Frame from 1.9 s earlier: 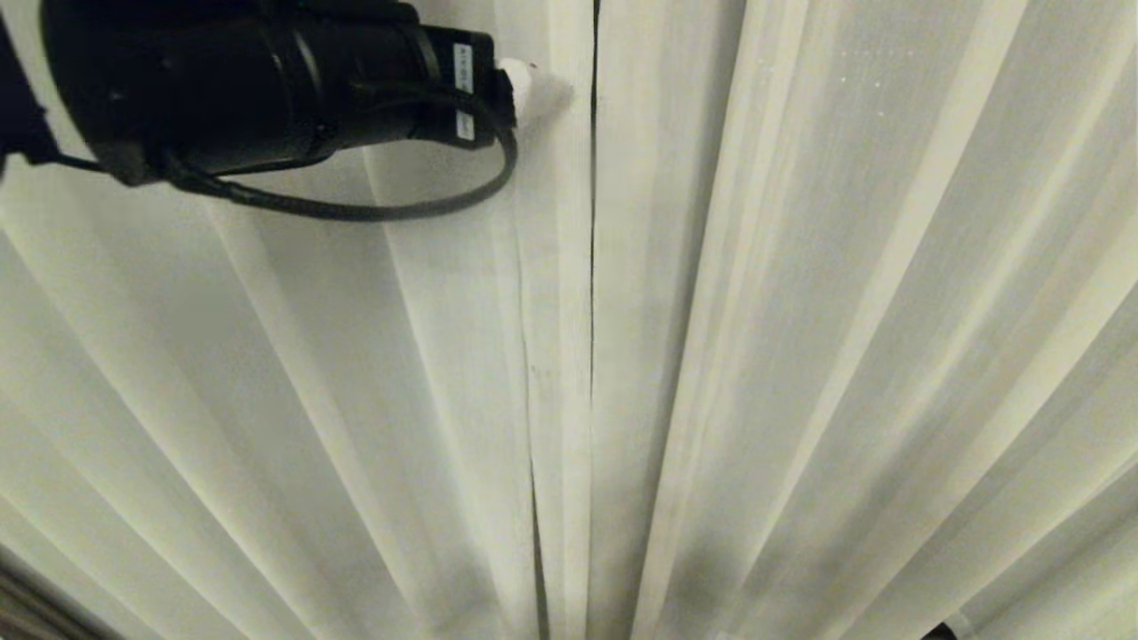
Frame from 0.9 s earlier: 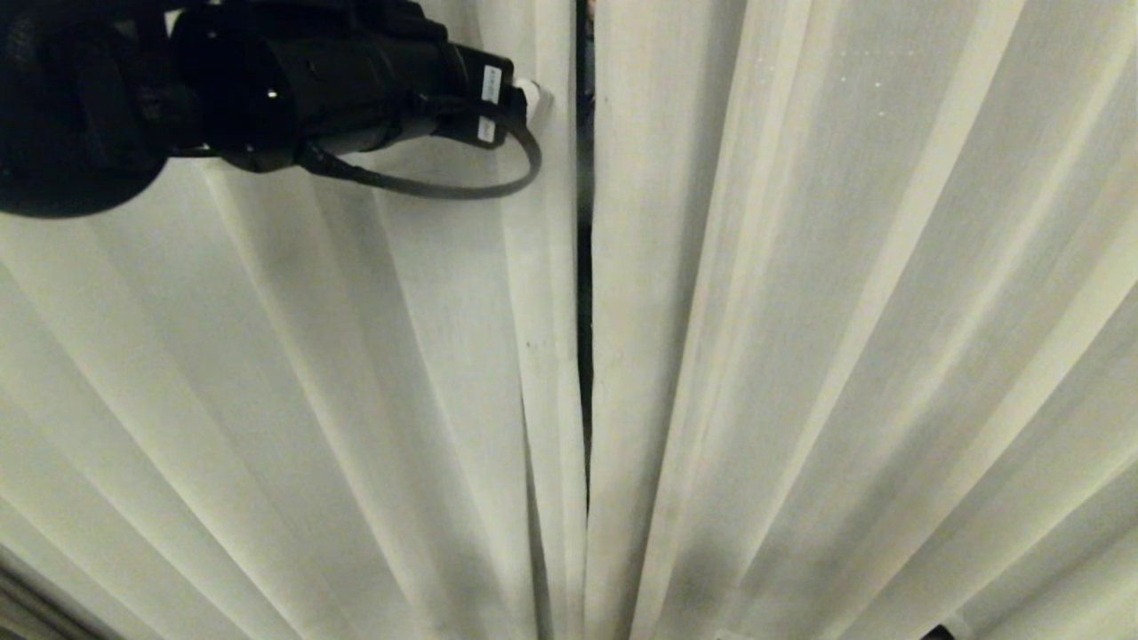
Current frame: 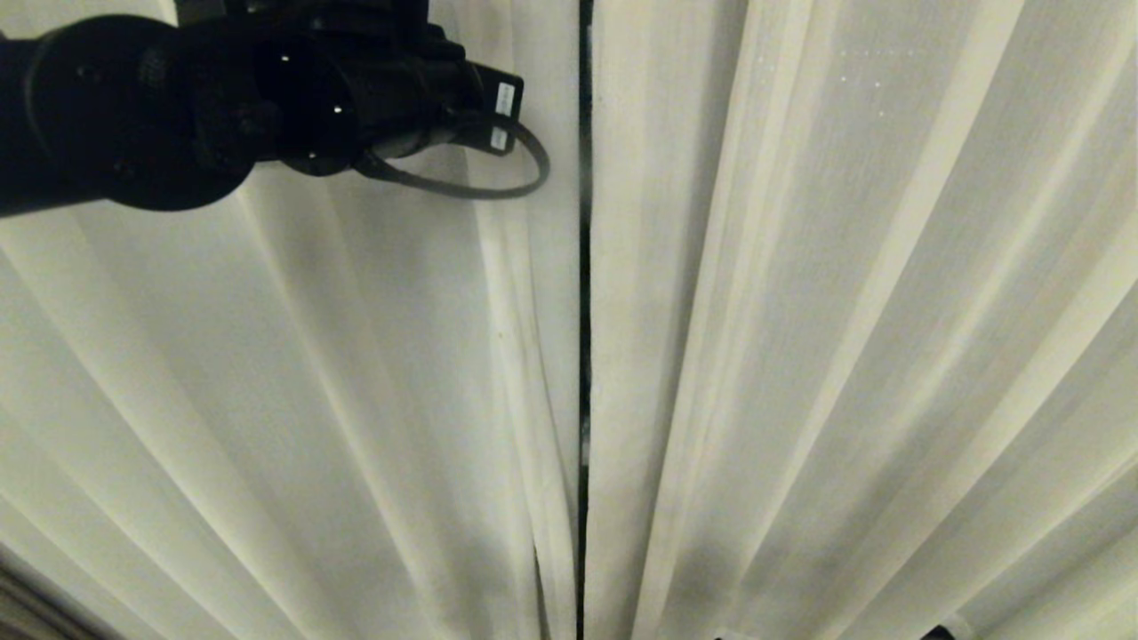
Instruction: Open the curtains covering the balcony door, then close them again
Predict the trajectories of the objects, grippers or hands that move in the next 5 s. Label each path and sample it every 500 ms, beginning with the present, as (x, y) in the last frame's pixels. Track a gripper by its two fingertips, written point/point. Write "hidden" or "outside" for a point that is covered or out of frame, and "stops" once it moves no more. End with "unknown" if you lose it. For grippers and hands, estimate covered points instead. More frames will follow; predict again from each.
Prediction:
white sheer curtain panel: (290, 320) (282, 320) (265, 324) (240, 330) (221, 333) (211, 334) (226, 332) (240, 331) (236, 331) (230, 331) (226, 332)
white sheer curtain panel: (862, 320) (862, 320) (862, 320) (862, 320) (860, 320) (858, 321) (906, 332) (954, 345) (991, 371) (1022, 423) (1038, 478)
left gripper: (517, 94)/(512, 107) (477, 91)/(471, 103) (384, 92)/(380, 104) (278, 88)/(275, 100) (216, 81)/(214, 93) (196, 77)/(194, 89) (203, 81)/(201, 94) (209, 85)/(208, 98) (201, 87)/(199, 100) (188, 88)/(186, 100) (187, 91)/(185, 103)

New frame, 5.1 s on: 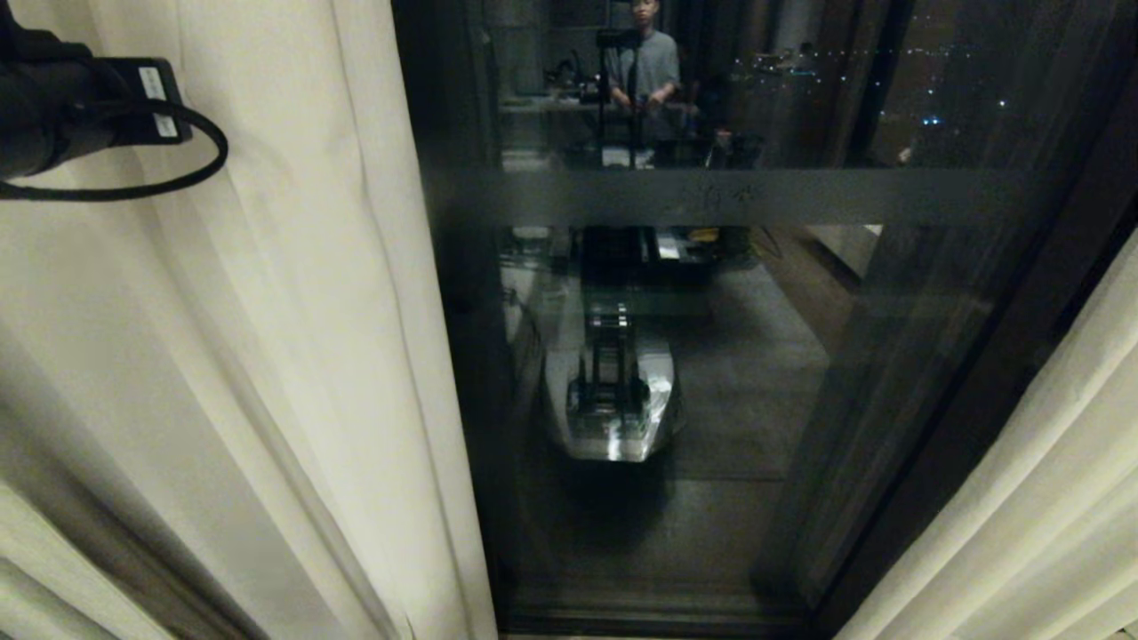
white sheer curtain panel: (226, 332) (219, 336) (207, 339) (195, 342) (183, 345) (157, 370) (132, 395) (122, 401) (130, 388) stops
white sheer curtain panel: (1042, 491) (1054, 527) stops

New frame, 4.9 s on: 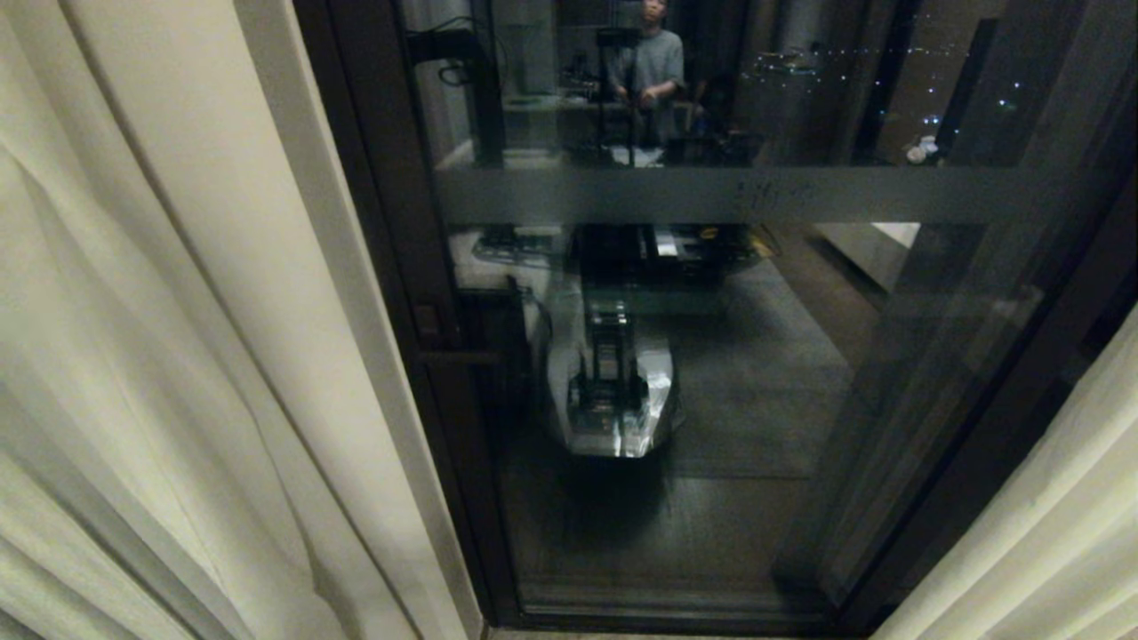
white sheer curtain panel: (132, 391) (128, 394) (128, 395) (128, 395) (128, 395) (128, 395) (128, 395) (128, 395) (128, 395) (124, 404) (118, 421)
white sheer curtain panel: (1053, 526) (1053, 526) (1053, 526) (1053, 526) (1053, 526) (1053, 526) (1053, 526) (1053, 526) (1053, 526) (1049, 513) (1043, 491)
left gripper: outside outside outside outside outside (116, 293)/(108, 308) (141, 482)/(143, 496) outside outside outside outside

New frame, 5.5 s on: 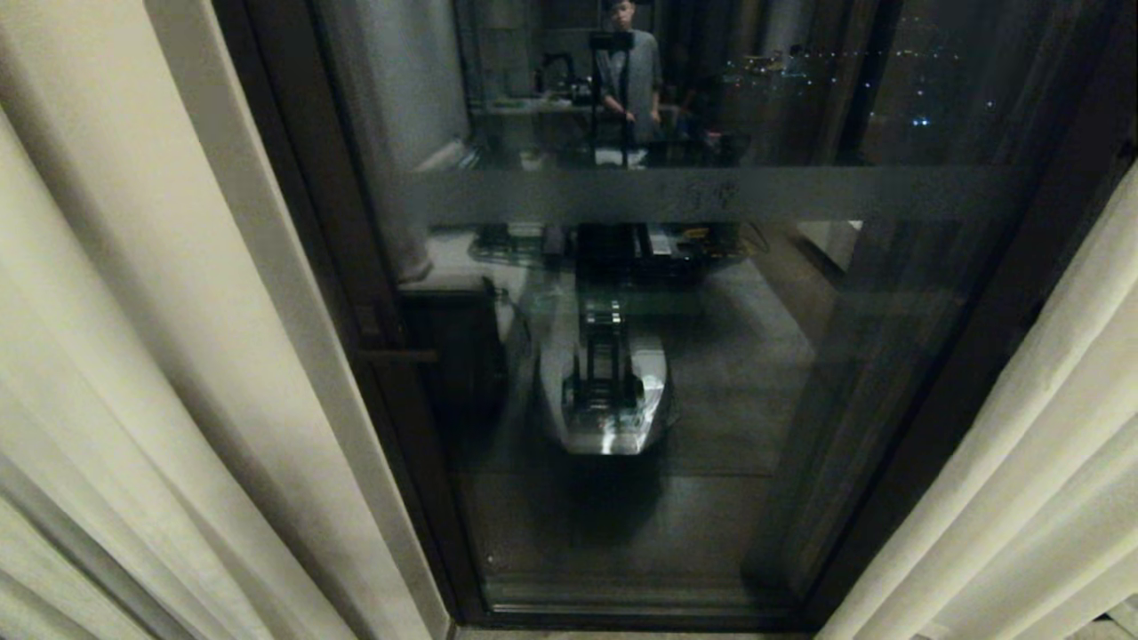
white sheer curtain panel: (112, 436) (102, 463) (91, 489) (82, 507) (79, 515) (76, 522) stops
white sheer curtain panel: (1037, 471) (1013, 415) (987, 367) (956, 344) (942, 339) (929, 333) stops
right gripper: outside outside outside outside outside outside outside outside outside (975, 221)/(1025, 193) (865, 155)/(889, 154)

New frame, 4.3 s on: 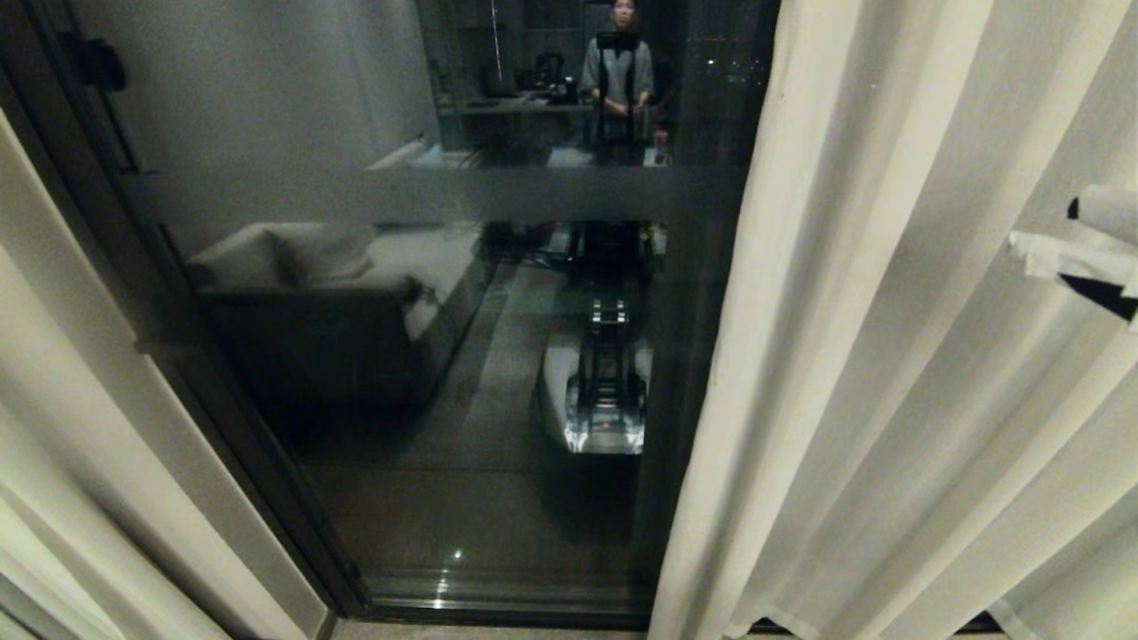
white sheer curtain panel: (75, 524) (75, 524) (75, 524) (75, 524) (75, 524) (75, 524) (75, 524) (75, 524) (75, 524) (73, 529) (66, 548)
white sheer curtain panel: (925, 331) (925, 331) (925, 331) (925, 331) (928, 331) (928, 331) (928, 331) (933, 333) (939, 334) (917, 329) (895, 323)
right gripper: (1012, 244)/(1070, 206) (901, 177)/(935, 167) (835, 133)/(852, 138) (825, 121)/(839, 125) (841, 112)/(852, 117) (871, 106)/(881, 111) (900, 100)/(911, 105) (917, 94)/(928, 99) (925, 100)/(935, 105) (930, 113)/(940, 117) (935, 117)/(946, 120)

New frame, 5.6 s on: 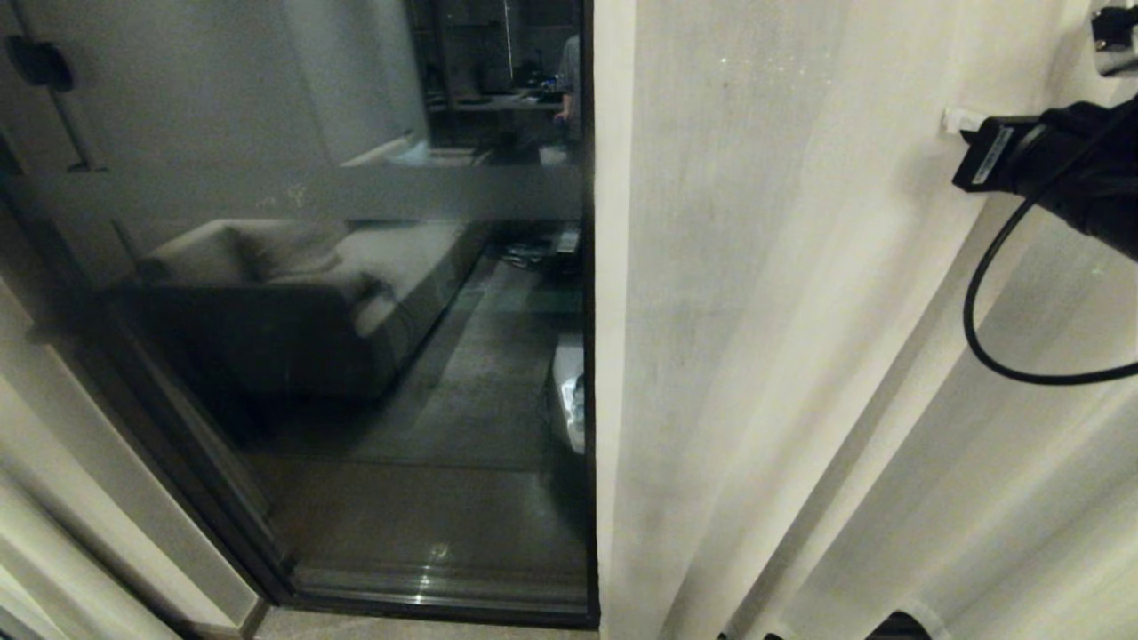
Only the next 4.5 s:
white sheer curtain panel: (57, 571) (48, 585) (39, 599) (29, 611) (22, 618) (14, 626) hidden hidden hidden hidden
white sheer curtain panel: (868, 316) (884, 320) (900, 324) (915, 328) (927, 333) (927, 330) (929, 333) (933, 339) (950, 350) (956, 354)
right gripper: (942, 121)/(953, 124) (974, 122)/(985, 125) (1006, 122)/(1017, 126) (1038, 123)/(1048, 126) (1041, 127)/(1051, 131) (1075, 134)/(1085, 137) (1104, 137)/(1113, 141) (1129, 140)/(1136, 145) (1131, 151)/(1136, 156) outside

